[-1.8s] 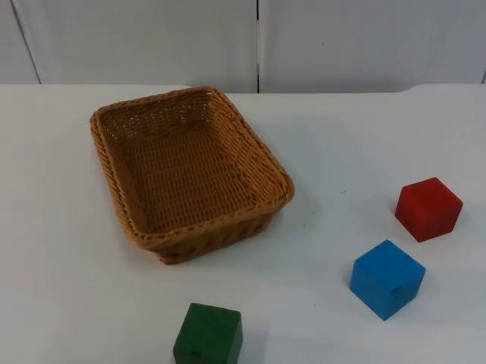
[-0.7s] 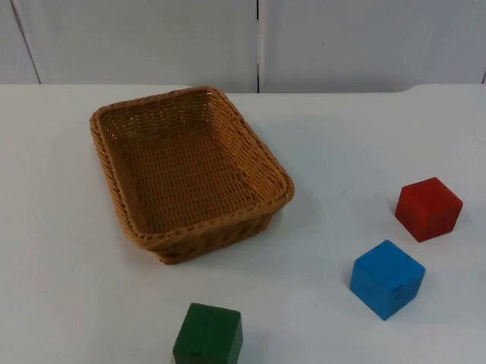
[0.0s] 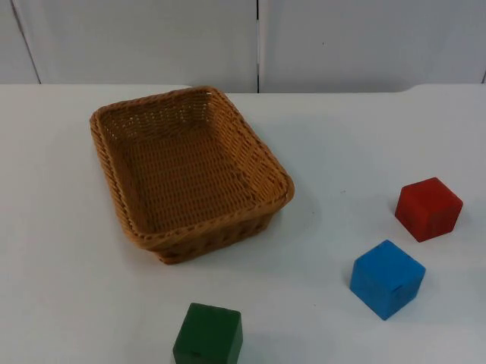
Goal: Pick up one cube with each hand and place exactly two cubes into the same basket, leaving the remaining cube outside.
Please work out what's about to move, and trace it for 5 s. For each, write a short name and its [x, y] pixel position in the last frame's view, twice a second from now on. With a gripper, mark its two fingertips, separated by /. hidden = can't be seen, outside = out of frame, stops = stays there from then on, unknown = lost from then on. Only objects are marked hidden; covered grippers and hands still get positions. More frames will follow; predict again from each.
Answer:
robot's left gripper: outside outside outside outside outside/[62, 204] [102, 246]/[189, 292] [152, 258]/[238, 294] [142, 269]/[227, 300] [167, 286]/[248, 314] [169, 323]/[245, 353] [173, 326]/[249, 356]
robot's right gripper: outside outside outside outside [454, 99]/outside [442, 104]/outside [427, 142]/outside [417, 149]/[479, 134] [403, 183]/[461, 167] [397, 209]/[453, 193] [395, 223]/[450, 207]

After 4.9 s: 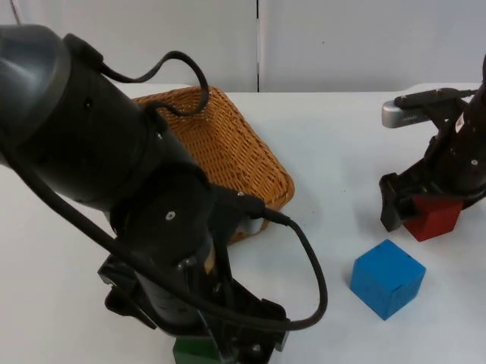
green cube: [208, 340] [201, 339] [194, 339] [192, 269] [183, 245] [165, 229] [111, 169] [101, 96] [132, 107] [136, 118] [148, 125]
red cube: [428, 209] [430, 196] [432, 182] [459, 84] [473, 64] [465, 70] [416, 82] [367, 86] [354, 97] [302, 125] [252, 154]
robot's left gripper: [172, 326]/[248, 356] [178, 330]/[243, 356] [187, 336]/[228, 352] [183, 253]/[228, 269] [171, 234]/[217, 253] [150, 219]/[193, 238] [90, 172]/[130, 184] [92, 80]/[130, 93] [130, 101]/[161, 116] [132, 109]/[159, 125] [134, 124]/[159, 138]
robot's right gripper: [395, 223]/[450, 207] [399, 222]/[446, 208] [409, 191]/[439, 183] [439, 89]/[474, 81] [451, 73]/outside [453, 79]/outside [385, 94]/[418, 81] [341, 94]/[374, 81] [329, 120]/[362, 108] [273, 123]/[302, 111] [231, 175]/[257, 162]

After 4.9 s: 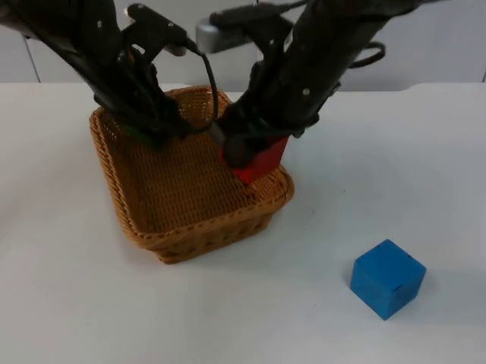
green cube: [148, 124] [146, 130] [144, 137] [143, 142] stops
red cube: [254, 151] [246, 166] [238, 181] [232, 193] stops
robot's left gripper: [142, 117]/[167, 133] [125, 126]/[150, 140] [125, 131]/[151, 144] [115, 117]/[159, 137] [96, 60]/[147, 79] [74, 0]/[133, 16] outside outside outside outside/[28, 23] outside
robot's right gripper: [234, 162]/[261, 149] [227, 192]/[253, 178] [224, 191]/[254, 176] [214, 151]/[249, 135] [209, 4]/outside outside outside outside [320, 51]/[364, 33] [366, 114]/[410, 91] [464, 86]/outside

